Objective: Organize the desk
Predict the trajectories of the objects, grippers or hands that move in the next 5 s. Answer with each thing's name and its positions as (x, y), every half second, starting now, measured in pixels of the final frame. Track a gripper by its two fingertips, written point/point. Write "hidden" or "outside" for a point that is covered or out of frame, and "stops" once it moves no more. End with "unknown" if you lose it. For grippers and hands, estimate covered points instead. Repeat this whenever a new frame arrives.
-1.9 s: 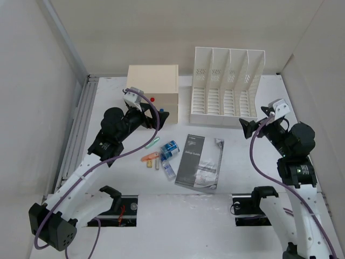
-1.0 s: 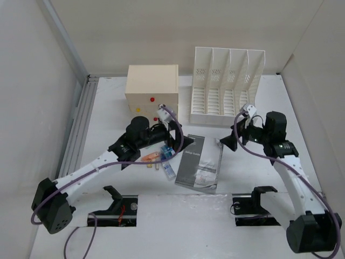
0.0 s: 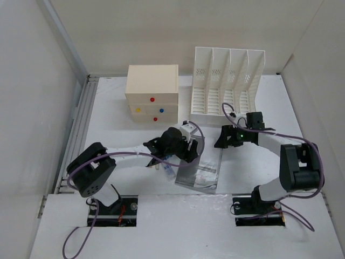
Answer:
grey setup guide booklet: (200, 163) (200, 163) (204, 161) (217, 114) (225, 83) (224, 80) (224, 76) (222, 75) (220, 85) (221, 86) (224, 87)
robot's left gripper: (188, 148)/(197, 155) (193, 153)/(196, 155) (195, 149)/(202, 154) (188, 118)/(200, 131) (175, 117)/(189, 130) (173, 115)/(188, 128) (172, 115)/(187, 128) (171, 114)/(186, 127) (170, 114)/(186, 126) (161, 111)/(180, 121) (150, 103)/(156, 103)
robot's right gripper: (214, 146)/(225, 144) (213, 148)/(215, 147) (215, 141)/(216, 140) (228, 111)/(229, 110) (245, 70)/(247, 70) (237, 70)/(239, 70) (228, 68)/(230, 68) (223, 67)/(224, 67) (217, 81)/(220, 81) (209, 77)/(230, 70) (205, 105)/(211, 98)

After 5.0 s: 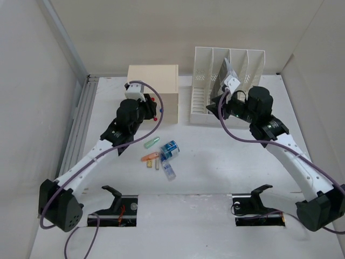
wide drawer with red knob: (152, 98) (152, 98) (152, 98) (152, 98) (152, 98) (152, 102) (151, 106) stops
robot's left gripper: (149, 103)/(155, 103) (144, 104)/(153, 103) (149, 99)/(155, 98) (150, 100)/(155, 99) (153, 101)/(156, 101) (152, 110)/(156, 110) (147, 121)/(162, 120) (140, 122)/(159, 123) (118, 120)/(138, 119) stops
robot's right gripper: (206, 105)/(210, 100) (207, 107)/(211, 102) (207, 107)/(211, 103) (207, 108)/(210, 103) (207, 108)/(210, 103) (207, 108)/(210, 103) (205, 110)/(209, 104) (192, 124)/(199, 112) (171, 148)/(181, 133) (162, 149)/(175, 137) (162, 151)/(176, 141)

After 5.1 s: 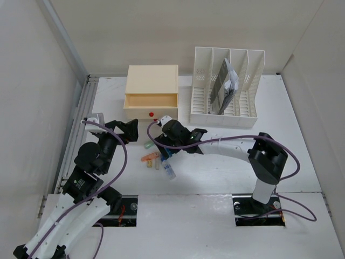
blue jar: (170, 149) (170, 149) (171, 148) (172, 137) (167, 117) (163, 100) (162, 98) (161, 103) stops
robot's right gripper: (162, 152)/(176, 142) (164, 154)/(177, 145) (167, 154)/(178, 145) (163, 141)/(171, 128) (153, 100)/(166, 86) (153, 96)/(168, 89) (155, 96)/(171, 92) (154, 102)/(169, 98) (153, 103)/(170, 97) (158, 104)/(158, 104) (155, 122)/(155, 122)

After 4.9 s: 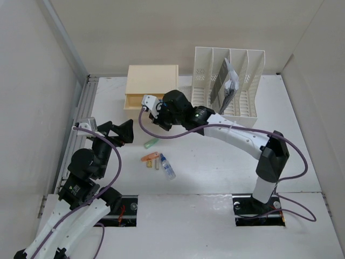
blue jar: (161, 104) (161, 100) (161, 95) hidden hidden hidden hidden hidden hidden hidden hidden
wide drawer with red knob: (151, 106) (151, 104) (152, 100) stops
robot's left gripper: (111, 121)/(132, 119) (111, 121)/(131, 119) (110, 121)/(130, 119) (110, 121)/(130, 119) (124, 118)/(138, 116) (131, 113)/(139, 110) (132, 113)/(139, 109) (134, 113)/(139, 110) (135, 112)/(139, 110) (136, 111)/(138, 109) (138, 115)/(140, 113)
robot's right gripper: (154, 122)/(154, 122) (159, 115)/(159, 115) (156, 105)/(156, 105) (156, 101)/(156, 101) (167, 102)/(174, 89) (195, 93)/(196, 91) (193, 96)/(194, 94) (193, 96)/(194, 94) stops

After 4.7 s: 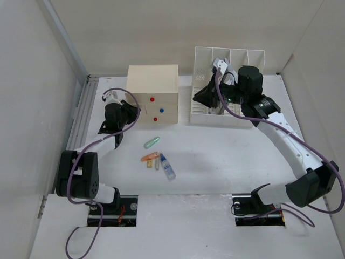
clear spray bottle with blue cap: (168, 167) (168, 167) (168, 167) (168, 167) (168, 167) (168, 167) (168, 167) (168, 167) (166, 161) (162, 144) (158, 127)
robot's left gripper: (137, 110)/(139, 109) (137, 120)/(139, 118) (135, 132)/(143, 125) (136, 133)/(146, 126) (104, 117)/(119, 114) (97, 126)/(113, 124) (96, 126)/(112, 125) stops
robot's right gripper: (193, 98)/(194, 96) (191, 100)/(192, 98) (190, 101)/(191, 99) (175, 123)/(176, 116) (165, 147)/(165, 144) (161, 153)/(165, 144) (161, 165)/(167, 156) (161, 167)/(167, 158) (162, 166)/(168, 159) (161, 161)/(164, 156) (148, 132)/(150, 127)

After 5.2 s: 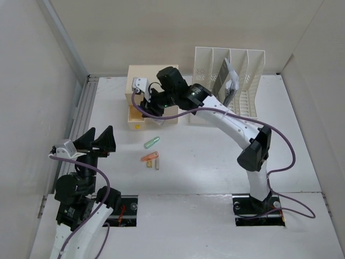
clear spray bottle with blue cap: (153, 116) (143, 114) (137, 111) (135, 113) (135, 112) (136, 113) (136, 113) (136, 113) (136, 113) (136, 113) hidden
robot's right gripper: (142, 116)/(143, 110) (132, 117)/(132, 111) (128, 114)/(127, 108) (127, 118)/(125, 111) (126, 116)/(125, 109) (128, 113)/(126, 107) (131, 118)/(125, 101) (128, 109)/(128, 109) (123, 119)/(123, 119) stops

